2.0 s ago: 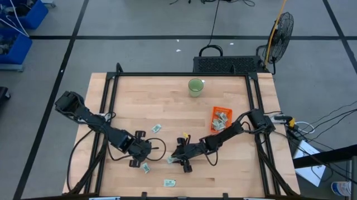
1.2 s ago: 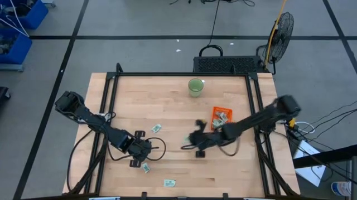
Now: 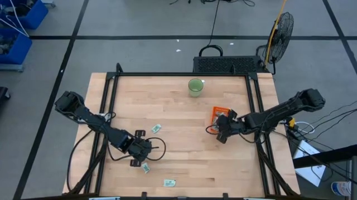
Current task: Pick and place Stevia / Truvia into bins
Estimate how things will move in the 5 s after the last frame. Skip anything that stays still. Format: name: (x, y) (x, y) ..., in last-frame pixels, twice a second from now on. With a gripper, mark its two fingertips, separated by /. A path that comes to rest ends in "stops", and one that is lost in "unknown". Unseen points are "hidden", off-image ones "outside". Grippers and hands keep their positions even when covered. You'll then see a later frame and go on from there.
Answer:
green sweetener packet: (170, 183) (170, 183) (170, 183) (170, 183) (169, 182) (169, 180) (185, 161) (205, 139) (217, 125) hidden (220, 126)
robot's left gripper: (146, 148)/(145, 153) (146, 148)/(146, 153) (147, 147)/(146, 153) (148, 148)/(148, 153) (148, 148)/(148, 154) (148, 148)/(148, 154) (148, 148)/(148, 154) (149, 147)/(148, 153) (150, 145)/(150, 150) (152, 139)/(153, 144) (154, 123)/(157, 127)
robot's right gripper: (216, 127)/(217, 124) (200, 136)/(199, 131) (181, 166)/(179, 161) (170, 182)/(168, 177) (172, 183)/(171, 178) (176, 179)/(175, 177) (185, 166)/(184, 166) (218, 122)/(218, 122) (220, 119)/(220, 119) (218, 117)/(220, 116) (205, 110)/(206, 108)

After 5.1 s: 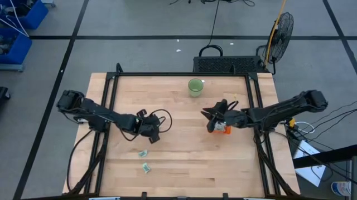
green sweetener packet: hidden hidden hidden hidden hidden hidden hidden (179, 132) hidden (218, 119) hidden
robot's left gripper: (155, 122)/(157, 127) (157, 125)/(159, 129) (158, 127)/(159, 127) (169, 138)/(169, 138) (172, 140)/(172, 140) (173, 139)/(173, 139) (175, 136)/(175, 136) (175, 134)/(175, 136) (169, 140)/(169, 142) (167, 143)/(167, 145) (159, 145)/(159, 146)
robot's right gripper: (202, 111)/(203, 109) (197, 114)/(198, 112) (196, 115)/(197, 112) (184, 130)/(184, 126) (174, 139)/(173, 132) (174, 141)/(173, 136) (174, 138)/(174, 138) (181, 125)/(181, 125) (209, 110)/(209, 110) (217, 111)/(218, 110) (209, 114)/(211, 111)

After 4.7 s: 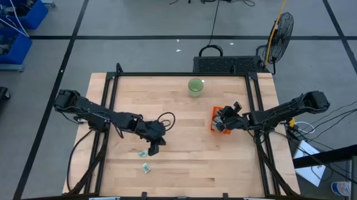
robot's left gripper: (166, 143)/(166, 144) (151, 148)/(151, 150) (141, 153)/(141, 155) (141, 152)/(140, 159) (141, 152)/(140, 156) (152, 145)/(152, 145) (170, 153)/(169, 153) (173, 151)/(172, 152) (175, 150)/(175, 151) (176, 149)/(176, 149) (176, 144)/(174, 147)
robot's right gripper: (217, 112)/(218, 111) (204, 118)/(205, 114) (205, 124)/(205, 120) (204, 124)/(204, 120) (204, 124)/(205, 120) (200, 126)/(200, 121) (179, 146)/(178, 139) (178, 153)/(175, 146) (178, 153)/(175, 146) (177, 148)/(176, 147) (176, 146)/(176, 145)

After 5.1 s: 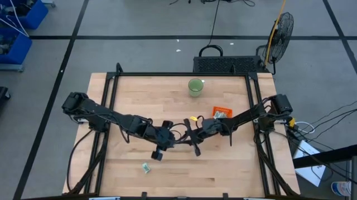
green sweetener packet: (146, 167) (146, 167) hidden hidden hidden hidden hidden hidden hidden hidden (157, 150)
robot's left gripper: (175, 142)/(174, 146) (155, 144)/(154, 148) (153, 153)/(152, 157) (151, 155)/(151, 159) (151, 155)/(151, 159) (150, 159)/(149, 163) (148, 163)/(147, 167) (149, 173)/(149, 177) (148, 169)/(149, 173) (148, 169)/(149, 172) (152, 164)/(152, 164)
robot's right gripper: (175, 143)/(175, 143) (189, 124)/(189, 123) (214, 117)/(214, 116) (215, 117)/(216, 116) (214, 115)/(216, 113) (213, 124)/(215, 122) (199, 122)/(200, 118) (199, 124)/(199, 120) stops

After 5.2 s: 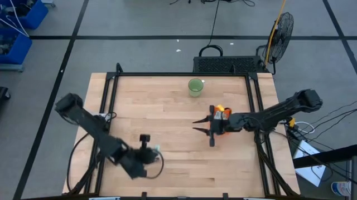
green sweetener packet: (157, 150) (170, 139) (178, 141) (182, 141) (182, 141) hidden hidden (219, 118) stops
robot's left gripper: (157, 155)/(157, 155) (170, 143)/(170, 143) (178, 144)/(178, 145) (182, 141)/(182, 142) (182, 137)/(182, 139) (177, 135)/(177, 137) (165, 134)/(164, 136) (159, 130)/(159, 132) (152, 125)/(152, 127) (121, 108)/(121, 110) (131, 121)/(131, 123)
robot's right gripper: (193, 127)/(193, 123) (184, 139)/(183, 135) (180, 143)/(180, 139) (180, 143)/(180, 139) (180, 141)/(180, 141) (190, 119)/(190, 119) (212, 107)/(212, 107) (219, 117)/(220, 116) (215, 115)/(217, 111) (218, 105)/(219, 101) (221, 110)/(222, 106)

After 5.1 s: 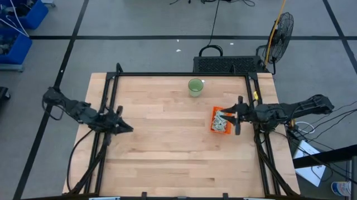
robot's left gripper: (134, 129)/(133, 130) (127, 116)/(126, 118) (137, 127)/(136, 128) stops
robot's right gripper: (221, 114)/(221, 110) (231, 110)/(231, 106) (231, 111)/(231, 107) (226, 117)/(226, 112) stops

